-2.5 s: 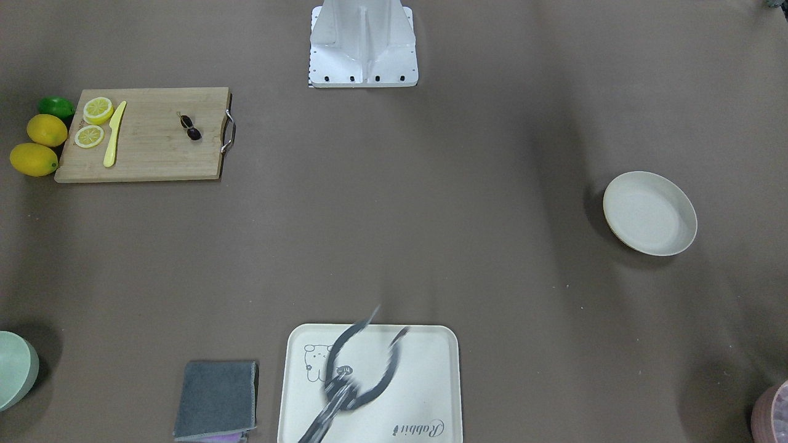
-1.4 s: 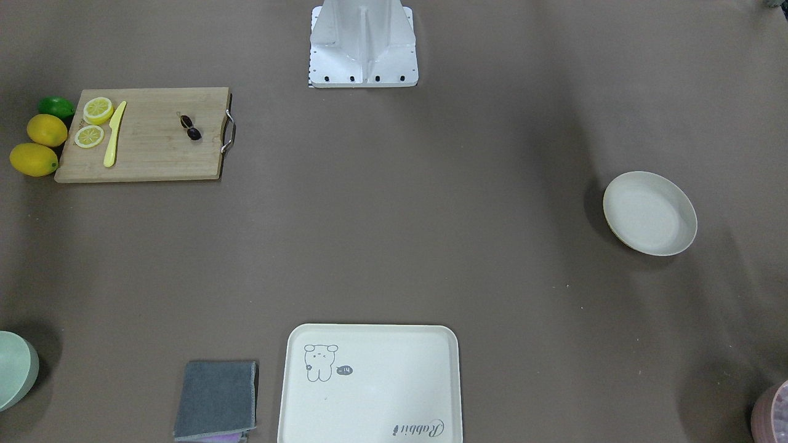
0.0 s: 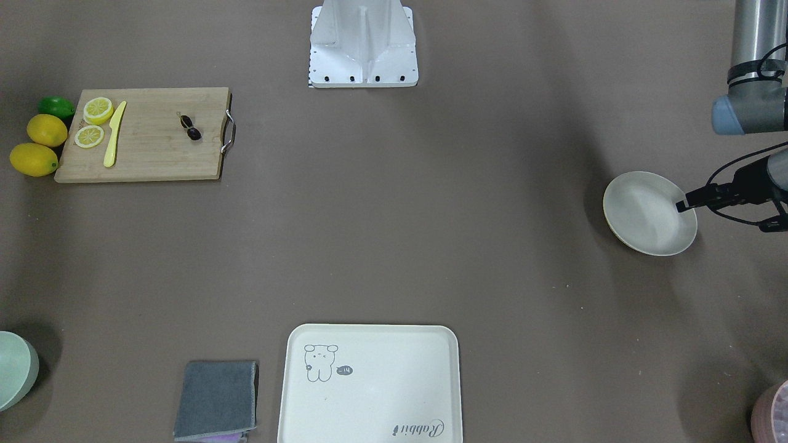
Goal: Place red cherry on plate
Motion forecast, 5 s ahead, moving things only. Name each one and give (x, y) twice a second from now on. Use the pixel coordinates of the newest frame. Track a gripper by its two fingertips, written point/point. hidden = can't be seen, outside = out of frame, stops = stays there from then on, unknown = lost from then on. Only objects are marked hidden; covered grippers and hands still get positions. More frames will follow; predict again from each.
round cream plate: (650, 213) (649, 212) (648, 212) (638, 209) (589, 192) (540, 176) (474, 168) (407, 161) (386, 162) (385, 166) (384, 171)
robot's left gripper: (708, 207)/(677, 208) (702, 208)/(672, 207) (690, 208)/(676, 207) (680, 206)/(679, 206) (654, 192)/(653, 192) (581, 164)/(580, 164) (485, 154)/(483, 154) (435, 146)/(434, 146) (416, 129)/(414, 129) (409, 125)/(407, 125) (422, 150)/(421, 150)

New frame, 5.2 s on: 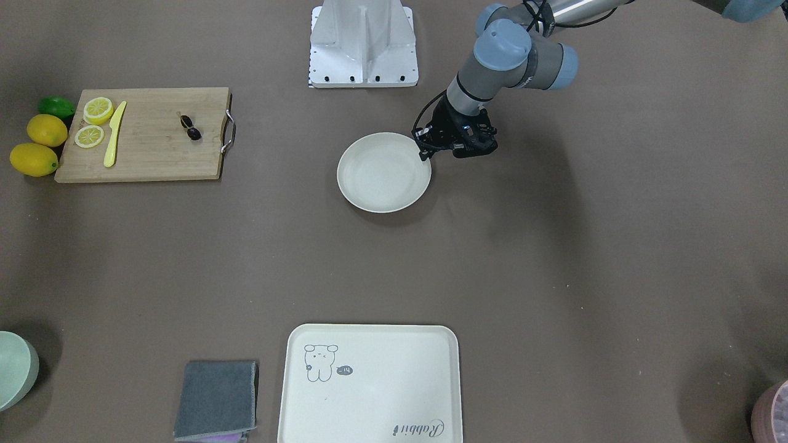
robot's left gripper: (424, 158)/(422, 158) (419, 169)/(417, 170) (445, 170)/(417, 175) (558, 163)/(529, 170) (691, 136)/(659, 137) outside/(749, 131) outside/(776, 139) outside/(781, 140) outside/(784, 137) outside outside
robot's right gripper: outside outside outside outside outside outside outside (72, 151)/(13, 146) (153, 109)/(103, 106) (186, 107)/(142, 103) (201, 113)/(160, 110)

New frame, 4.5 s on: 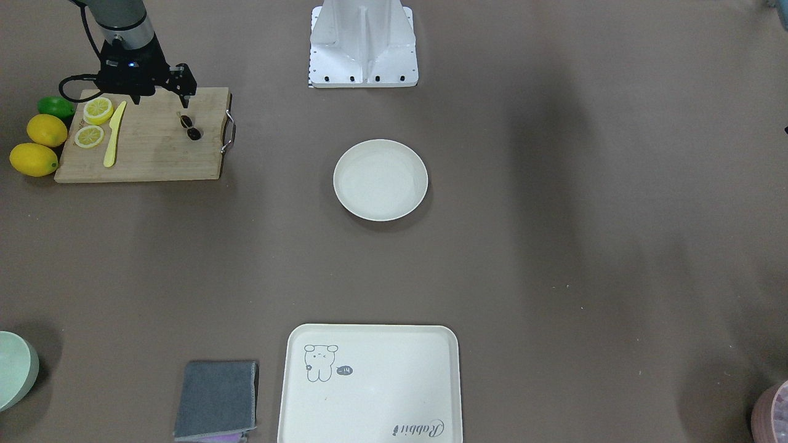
dark red cherry pair: (190, 128) (190, 128) (190, 128) (190, 128) (189, 129) (188, 132) (187, 134) (184, 132) (190, 122) (196, 113) (229, 93)
robot's right gripper: (186, 107)/(141, 103) (201, 112)/(160, 110) (202, 115)/(170, 113) (198, 117)/(181, 116) (202, 121)/(181, 120) (193, 129)/(168, 129) (183, 134)/(162, 134) (171, 134)/(170, 134) (171, 126)/(170, 126) (185, 113)/(184, 113) (214, 100)/(214, 100)

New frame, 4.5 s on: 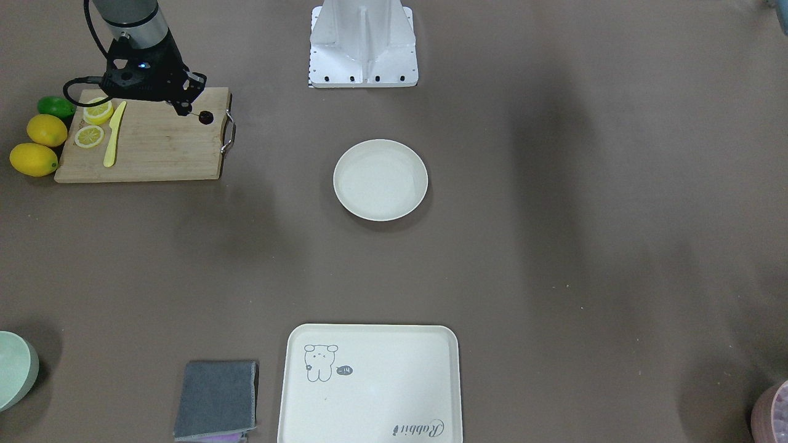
dark red cherry pair: (196, 113) (229, 93) (262, 73) (301, 81) (347, 119) (375, 153) (385, 182) (385, 180) (384, 172) stops
robot's left gripper: outside outside outside/(781, 164) outside/(747, 162) outside/(741, 148) outside/(752, 149) outside/(766, 149) outside/(781, 152) outside/(786, 150) outside outside
robot's right gripper: (185, 113)/(184, 113) (214, 100)/(213, 100) (235, 71)/(234, 71) (302, 70)/(301, 70) (346, 125)/(345, 124) (369, 148)/(369, 148) (377, 189)/(377, 189) (383, 186)/(382, 186) (377, 178)/(375, 178) (386, 153)/(350, 155) (310, 127)/(259, 132)

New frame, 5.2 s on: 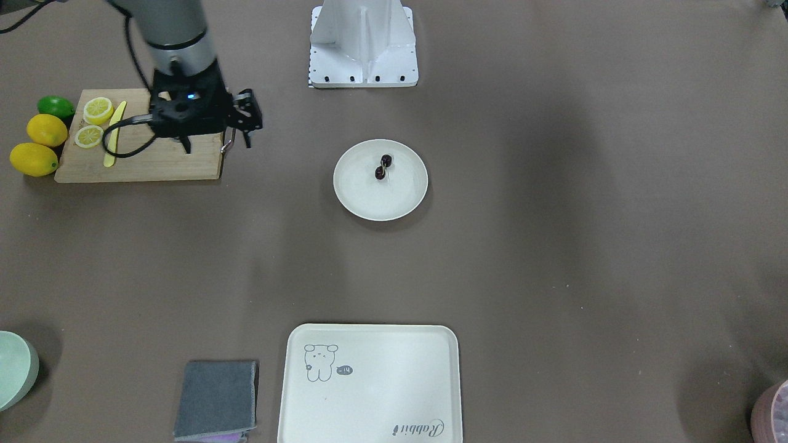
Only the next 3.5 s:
robot's right gripper: (247, 146)/(193, 151) (67, 199)/(5, 201) outside outside outside outside outside outside

